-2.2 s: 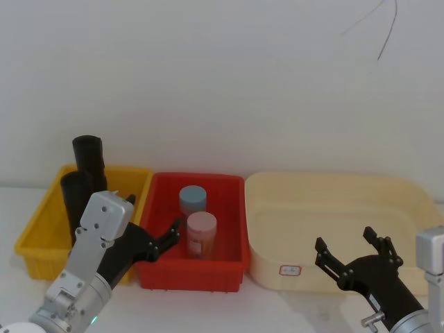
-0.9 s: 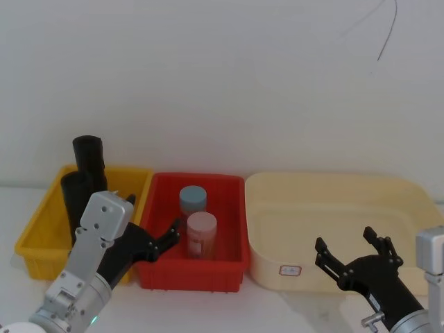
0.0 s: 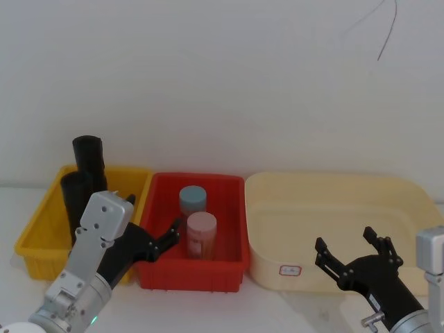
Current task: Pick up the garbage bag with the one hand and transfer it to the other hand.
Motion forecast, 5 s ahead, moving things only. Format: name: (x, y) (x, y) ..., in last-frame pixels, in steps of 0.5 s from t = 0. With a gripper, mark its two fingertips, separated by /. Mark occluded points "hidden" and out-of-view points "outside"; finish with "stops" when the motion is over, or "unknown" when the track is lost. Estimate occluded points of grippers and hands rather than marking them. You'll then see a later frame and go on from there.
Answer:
robot's left gripper: (137, 197)/(180, 222) (137, 197)/(180, 222) (137, 197)/(180, 222) (137, 197)/(180, 222) (137, 197)/(180, 221) (129, 188)/(173, 211) (88, 201)/(136, 223) (25, 206)/(75, 224) outside/(44, 220) (3, 219)/(49, 232) (29, 217)/(71, 235)
robot's right gripper: (318, 241)/(365, 229) (318, 241)/(365, 229) (318, 241)/(365, 229) (318, 241)/(365, 229) (318, 241)/(365, 229) (315, 235)/(361, 222) (292, 225)/(334, 211) (260, 220)/(299, 205) (238, 220)/(277, 203) (235, 219)/(273, 203) (241, 215)/(279, 199)

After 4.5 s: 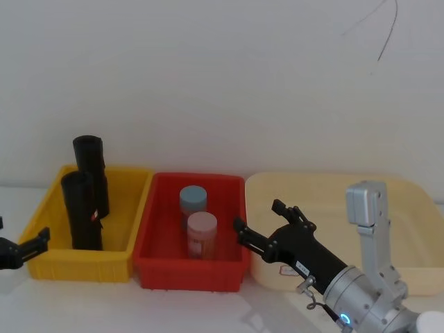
robot's left gripper: (3, 219)/(49, 232) (29, 217)/(71, 235) (36, 211)/(77, 232) (37, 210)/(77, 231) (32, 205)/(72, 225) (53, 195)/(89, 216) (73, 204)/(107, 225) (76, 212)/(111, 233) (81, 215)/(117, 235) (76, 204)/(114, 222) (67, 202)/(106, 218)
robot's right gripper: (235, 219)/(273, 203) (241, 215)/(279, 199) (245, 209)/(282, 194) (255, 216)/(291, 203) (257, 232)/(293, 220) (261, 239)/(297, 227) (265, 239)/(301, 227) (270, 237)/(306, 226) (275, 235)/(310, 225) (273, 233)/(309, 223) (269, 234)/(305, 224)

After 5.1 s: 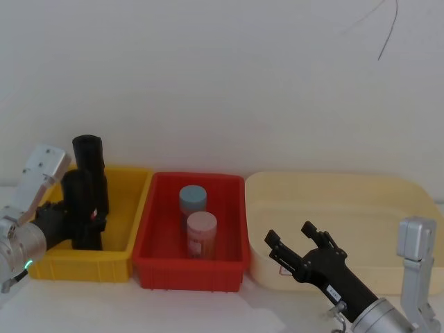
robot's left gripper: (68, 202)/(105, 217) (74, 205)/(95, 213) (75, 206)/(93, 212) stops
robot's right gripper: (270, 234)/(305, 224) (273, 233)/(309, 224) (262, 226)/(298, 215) (218, 212)/(253, 195) (185, 211)/(219, 192) (176, 222)/(209, 204) (188, 224)/(221, 208) (192, 230)/(224, 213) (184, 233)/(216, 216) (175, 233)/(207, 214) (173, 231)/(205, 212)

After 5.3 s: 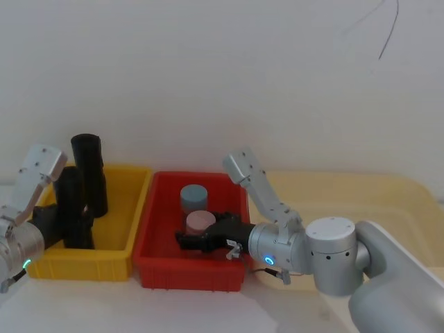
black garbage bag roll: (74, 210) (74, 210) (74, 210) (74, 210) (74, 210) (74, 210) (74, 210) (74, 210) (74, 206) (75, 182) (76, 137)
pink-lidded toothpick jar: (201, 234) (205, 226) (210, 219) (214, 212) (259, 174) (313, 159) (346, 185) (358, 217) (370, 220) stops
robot's left gripper: (75, 206)/(92, 212) (75, 206)/(92, 212) (75, 205)/(92, 212) (75, 205)/(92, 212) (75, 206)/(92, 212) (75, 206)/(92, 212) (75, 206)/(92, 212) (75, 205)/(92, 212) (75, 205)/(92, 212) (75, 173)/(92, 180) (81, 129)/(98, 138)
robot's right gripper: (177, 236)/(209, 216) (185, 234)/(206, 221) (186, 233)/(207, 220) (197, 209)/(219, 195) (240, 165)/(266, 151) (297, 148)/(325, 137) (334, 173)/(360, 166) (336, 192)/(372, 185) (336, 199)/(374, 192) (337, 201)/(375, 194) (333, 200)/(371, 192)

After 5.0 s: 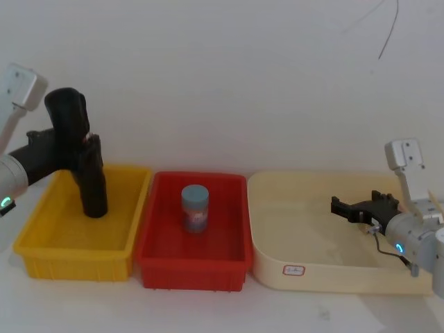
black garbage bag roll: (76, 137) (96, 128) (114, 136) (125, 145) (133, 146) (140, 145) (158, 146) (181, 147) (192, 147) (198, 148) (197, 150)
robot's left gripper: (81, 129)/(98, 138) (104, 122)/(119, 132) (126, 131)/(139, 142) (138, 140)/(149, 152) (147, 140)/(158, 152) (152, 138)/(162, 150) (174, 141)/(182, 154) (195, 141)/(202, 155) (208, 142)/(214, 157) (213, 142)/(220, 157) (212, 144)/(218, 158)
robot's right gripper: (333, 200)/(371, 192) (320, 193)/(355, 182) (299, 190)/(331, 172) (285, 195)/(315, 173) (264, 199)/(291, 171) (248, 199)/(274, 169) (239, 196)/(264, 165) (222, 200)/(243, 167) (212, 201)/(229, 168) (207, 199)/(226, 167) (205, 199)/(223, 167)

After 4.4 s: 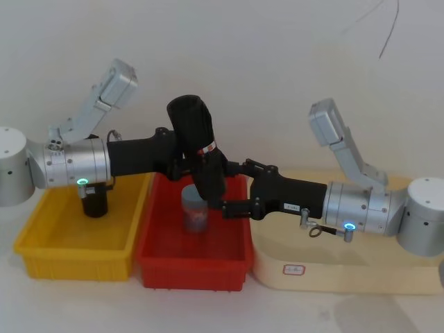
robot's right gripper: (207, 200)/(226, 167) (205, 199)/(224, 167) (199, 201)/(217, 168) (193, 204)/(210, 170) (188, 204)/(205, 170) (182, 200)/(200, 167) (178, 198)/(196, 165) (178, 193)/(191, 169) stops

